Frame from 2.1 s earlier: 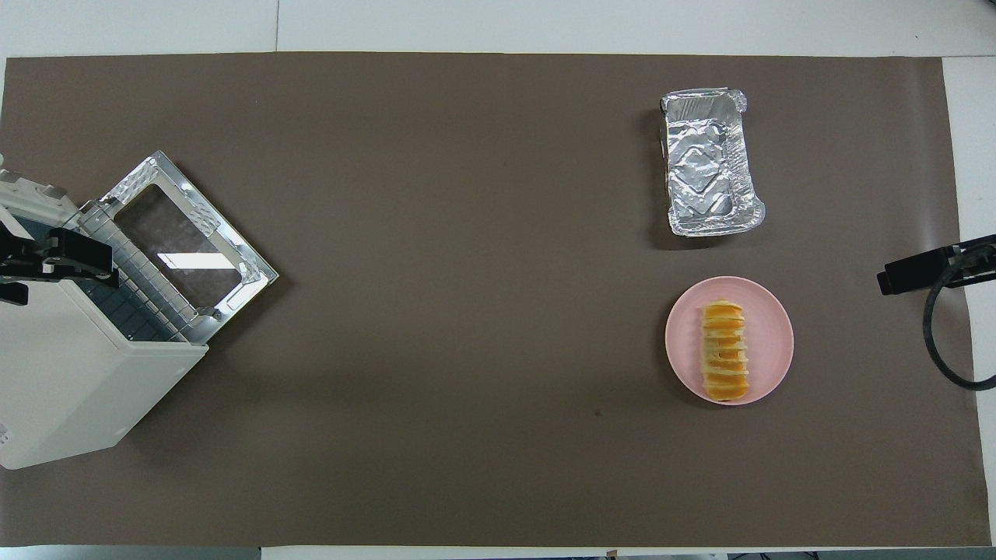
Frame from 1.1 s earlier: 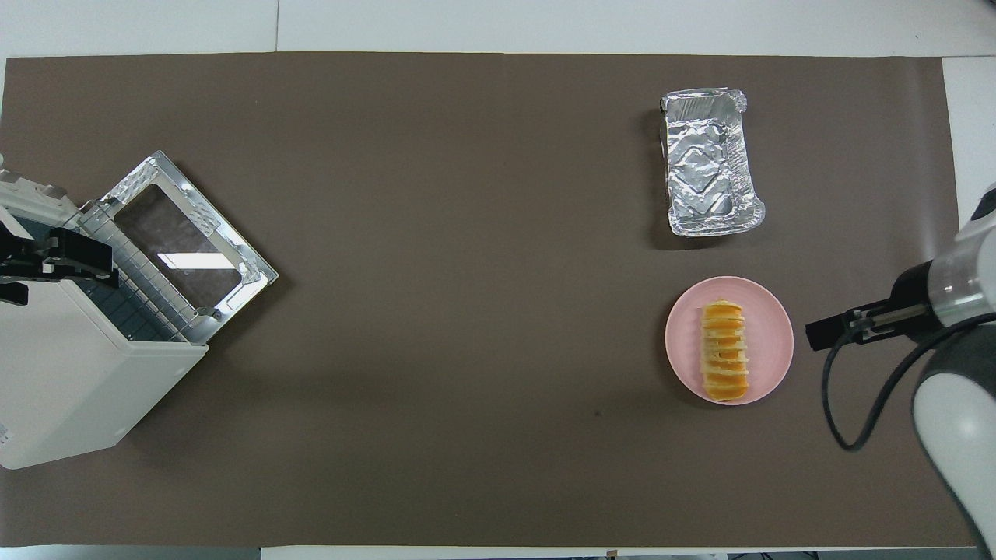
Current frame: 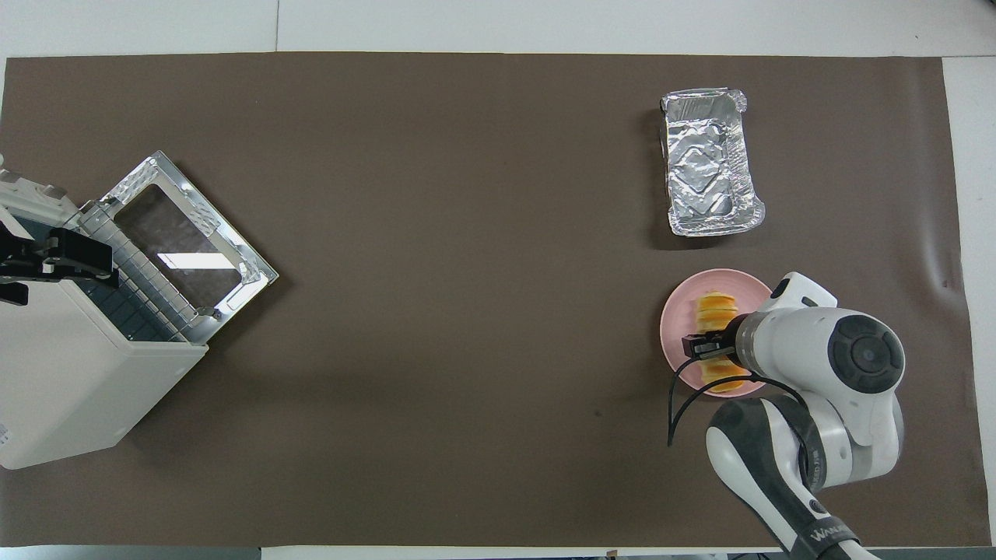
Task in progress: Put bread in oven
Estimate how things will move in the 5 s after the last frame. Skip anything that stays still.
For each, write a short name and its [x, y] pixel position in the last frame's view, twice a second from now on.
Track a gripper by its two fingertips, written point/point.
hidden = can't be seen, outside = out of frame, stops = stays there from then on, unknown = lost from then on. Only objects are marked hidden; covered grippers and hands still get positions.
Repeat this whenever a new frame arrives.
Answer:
ridged golden bread: [721, 342] [727, 322] [750, 257] [739, 193] [708, 171] [699, 167] [699, 168] [699, 168] [701, 168] [715, 180] [595, 206]
aluminium foil tray: [710, 162] [710, 162] [710, 162] [710, 162] [710, 162] [710, 162] [710, 162] [710, 162] [713, 163] [724, 175] [598, 200]
robot's right gripper: [732, 333]/[691, 341] [719, 328]/[710, 330] [761, 247]/[755, 248] [728, 166]/[722, 167] [704, 155]/[699, 156] [763, 150]/[719, 160] [779, 140]/[742, 152] [776, 143]/[735, 158] [755, 152]/[734, 159] [752, 161]/[751, 161] [655, 182]/[654, 182]

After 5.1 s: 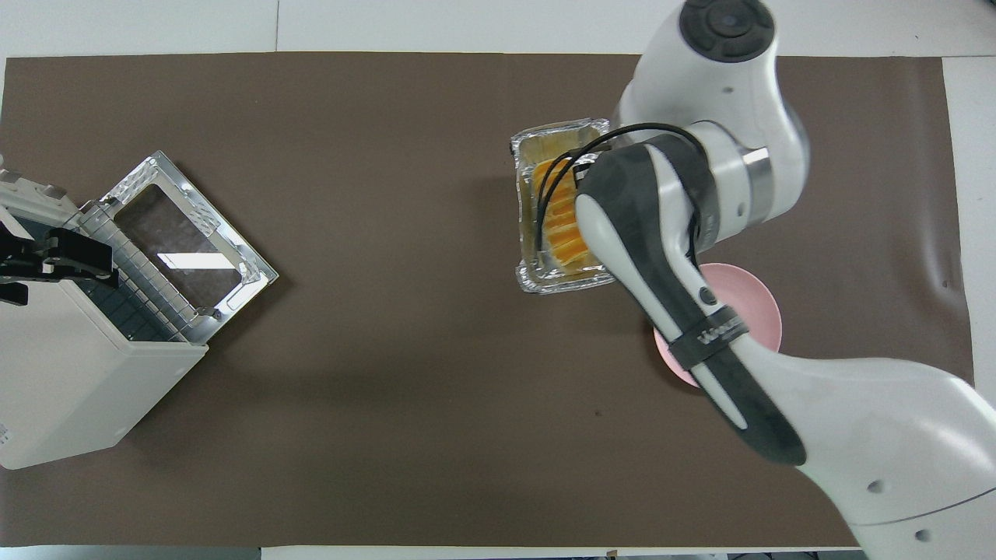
ridged golden bread: [566, 212] [456, 243] [450, 262] stops
aluminium foil tray: [568, 205] [454, 240] [447, 261] stops
robot's left gripper: [107, 278]/[21, 294] [107, 278]/[21, 294] [107, 278]/[21, 294] [107, 278]/[21, 294] [107, 278]/[21, 294] [107, 278]/[21, 294] [147, 257]/[61, 267] [363, 210]/[290, 220] [488, 191]/[427, 207] [509, 230]/[463, 242] [504, 260]/[470, 267]
robot's right gripper: [606, 196]/[605, 196] [492, 234]/[491, 234] [484, 255]/[469, 255] [559, 228]/[498, 228] [780, 184]/[708, 196] [950, 234]/[861, 245] [979, 264]/[886, 275] [987, 267]/[895, 275] stops

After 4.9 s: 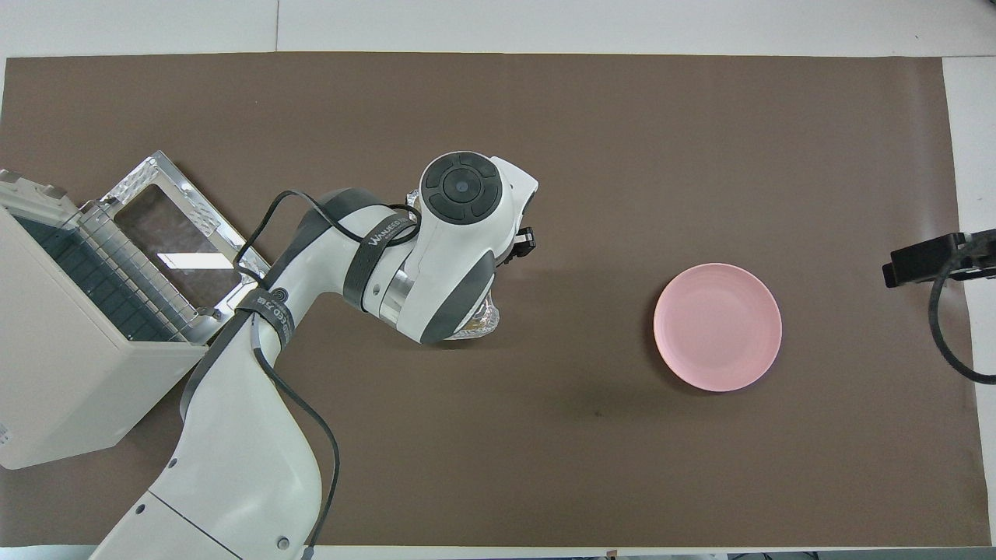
ridged golden bread: [450, 263] [450, 263] [448, 264] [444, 267] [354, 237] [170, 208] [123, 238] [119, 258] [113, 273] [107, 278] [107, 278]
aluminium foil tray: [450, 263] [450, 263] [448, 264] [444, 266] [350, 240] [165, 214] [116, 244] [112, 258] [105, 267] stops
robot's left gripper: [503, 255]/[470, 263] [512, 278]/[479, 284] [502, 285]/[483, 289] [486, 286]/[485, 286] [422, 233]/[421, 234] [210, 183]/[209, 184] [163, 216]/[162, 217] [168, 239]/[167, 240] [151, 255]/[151, 256] [149, 266]/[148, 266] [157, 257]/[141, 270]

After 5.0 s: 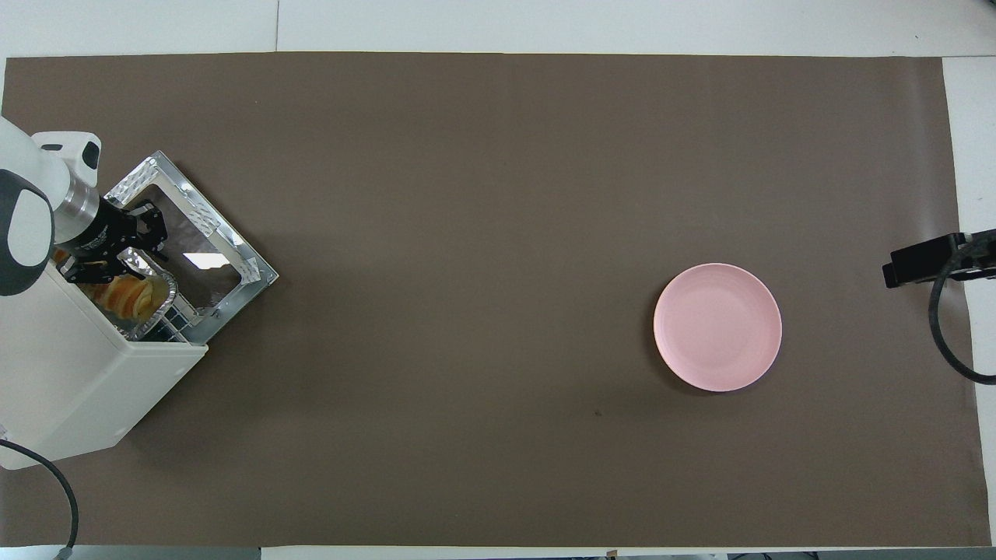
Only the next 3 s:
robot's left gripper: [158, 255]/[139, 270] [166, 227]/[109, 263] [87, 192]/[10, 221] outside [36, 279]/outside [50, 278]/outside [66, 272]/outside

